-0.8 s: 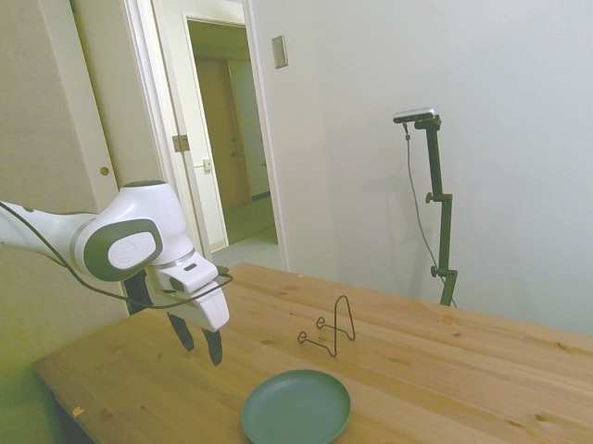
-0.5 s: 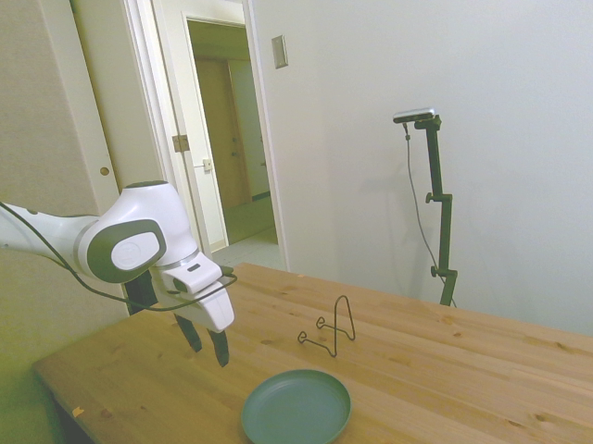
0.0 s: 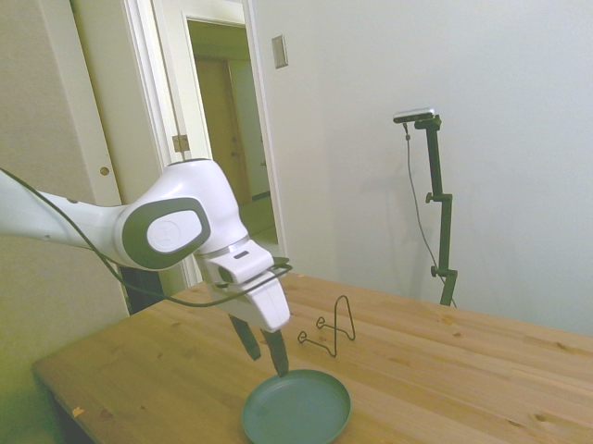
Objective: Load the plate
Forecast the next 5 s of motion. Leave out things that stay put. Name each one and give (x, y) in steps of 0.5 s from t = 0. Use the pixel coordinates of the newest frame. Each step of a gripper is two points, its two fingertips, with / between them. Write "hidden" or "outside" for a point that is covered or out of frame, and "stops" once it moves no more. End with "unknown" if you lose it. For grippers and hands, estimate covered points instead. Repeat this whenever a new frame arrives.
teal plate: (296, 409) (296, 409) (295, 409) (294, 409) (294, 409) (294, 409) (294, 409) (291, 409) (284, 409) (277, 403) (259, 363)
gripper: (282, 369)/(258, 355) (357, 430)/(324, 407) outside/(329, 431) (350, 438)/(310, 404) outside/(304, 410) outside/(306, 412) outside/(302, 419) outside/(309, 427) (320, 438)/(317, 435) (320, 429)/(320, 429) (295, 374)/(295, 374)

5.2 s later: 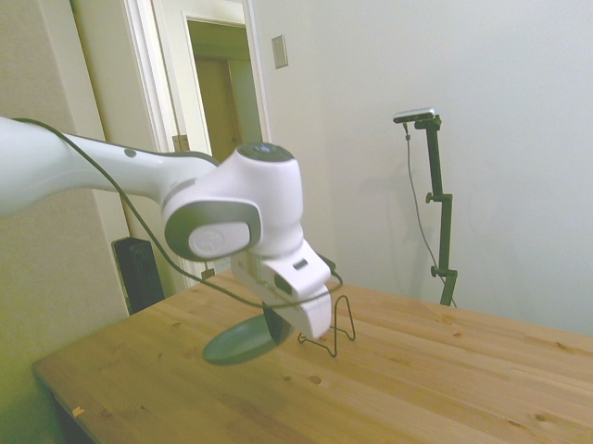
teal plate: (248, 339) (256, 277) (287, 265) (305, 273) (314, 279) (318, 287) (319, 290) (320, 290) (322, 291) (324, 293) (327, 295)
gripper: (281, 342)/(281, 342) (273, 257)/(273, 257) (305, 240)/(305, 240) (318, 247)/(318, 247) (325, 247)/(325, 247) (330, 254)/(330, 254) (329, 257)/(329, 257) (319, 254)/(319, 254) (332, 255)/(332, 255) (336, 265)/(336, 265) (339, 264)/(339, 264)

